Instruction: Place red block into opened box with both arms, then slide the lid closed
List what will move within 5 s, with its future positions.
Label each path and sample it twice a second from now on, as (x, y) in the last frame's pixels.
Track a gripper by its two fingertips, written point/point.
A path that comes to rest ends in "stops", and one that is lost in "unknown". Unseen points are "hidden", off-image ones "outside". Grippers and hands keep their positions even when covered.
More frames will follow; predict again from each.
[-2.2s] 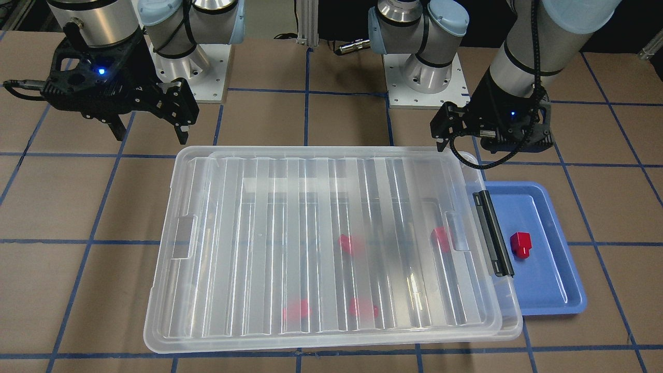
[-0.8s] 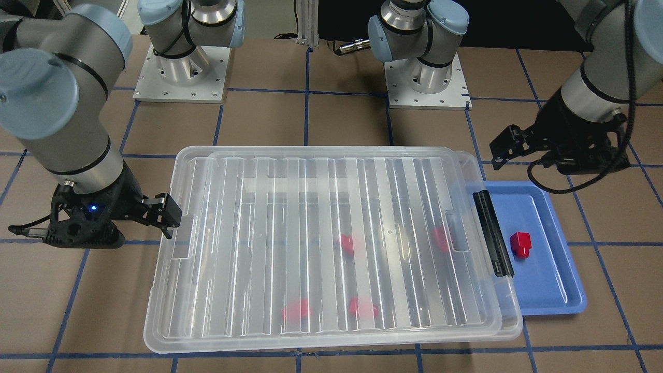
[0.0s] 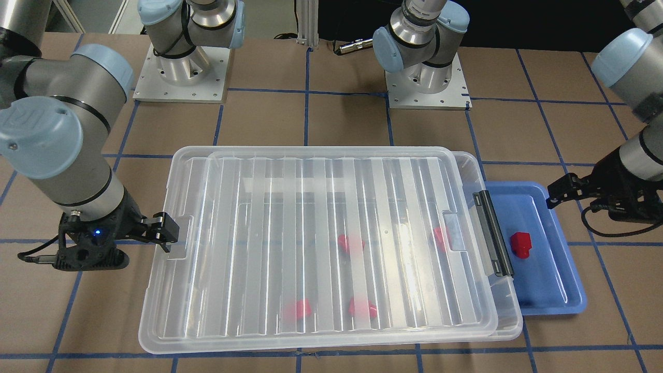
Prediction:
clear plastic lid: (315, 243) (280, 243) (246, 243) (230, 243) (222, 243) stops
red block: (521, 245) (521, 245) (521, 245) (523, 246) (525, 245) (532, 236) (538, 226) (515, 229) (474, 238) (437, 247) (430, 252)
robot's left gripper: (588, 208)/(548, 205) (562, 223)/(527, 219) (541, 231)/(509, 227) (531, 238)/(505, 235) (523, 240)/(514, 239) (535, 244)/(524, 243) (552, 222)/(539, 221) (492, 216)/(478, 216) (453, 229)/(441, 228) (436, 237)/(425, 237) (429, 248)/(418, 247)
robot's right gripper: (167, 247)/(117, 249) (137, 251)/(86, 252) (94, 251)/(42, 251) (71, 249)/(19, 248) (66, 248)/(14, 248) (51, 217)/outside (64, 146)/(3, 141) (133, 141)/(75, 135) (167, 148)/(111, 141) stops

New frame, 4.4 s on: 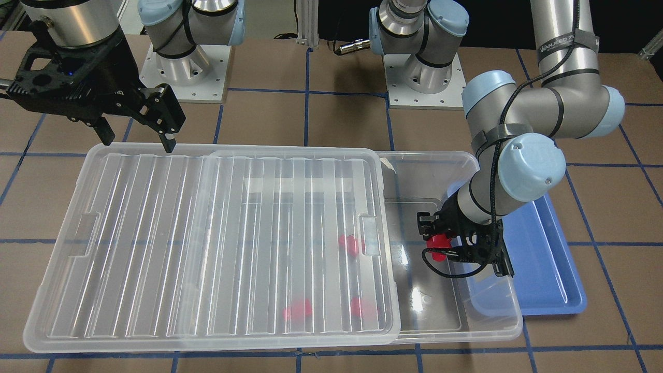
red block: (438, 247) (431, 251) (424, 256) (420, 256) stops
robot's left gripper: (438, 236)/(426, 236) (429, 247)/(419, 246) (425, 250)/(415, 249) (422, 247)/(412, 246) (426, 248)/(410, 247) (445, 245)/(414, 244) (486, 225)/(440, 223) (507, 182)/(457, 180) (499, 168)/(450, 167) stops
robot's right gripper: (170, 149)/(113, 142) (170, 149)/(113, 143) (170, 150)/(113, 143) (170, 150)/(113, 143) (170, 150)/(113, 143) (170, 150)/(113, 143) (170, 150)/(113, 144) (135, 156)/(76, 152) (41, 178)/outside (47, 214)/outside (69, 220)/(21, 219)

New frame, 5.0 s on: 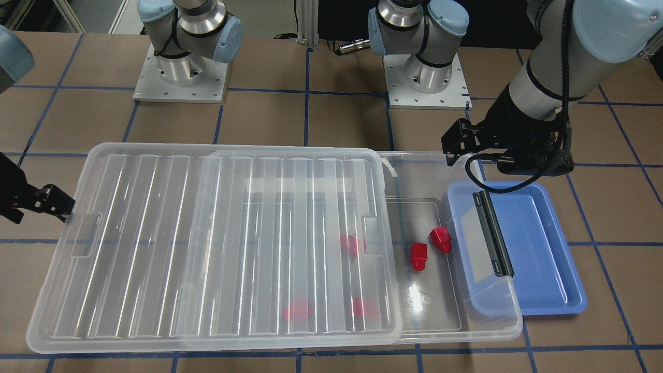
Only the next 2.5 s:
clear plastic lid: (225, 243) (261, 243) (298, 243) (318, 243) (322, 243) (326, 243)
robot's right gripper: (68, 220)/(20, 219) (106, 223)/(58, 225) (142, 223)/(96, 225) (166, 223)/(120, 224) (160, 224)/(111, 225) (133, 179)/(75, 178)

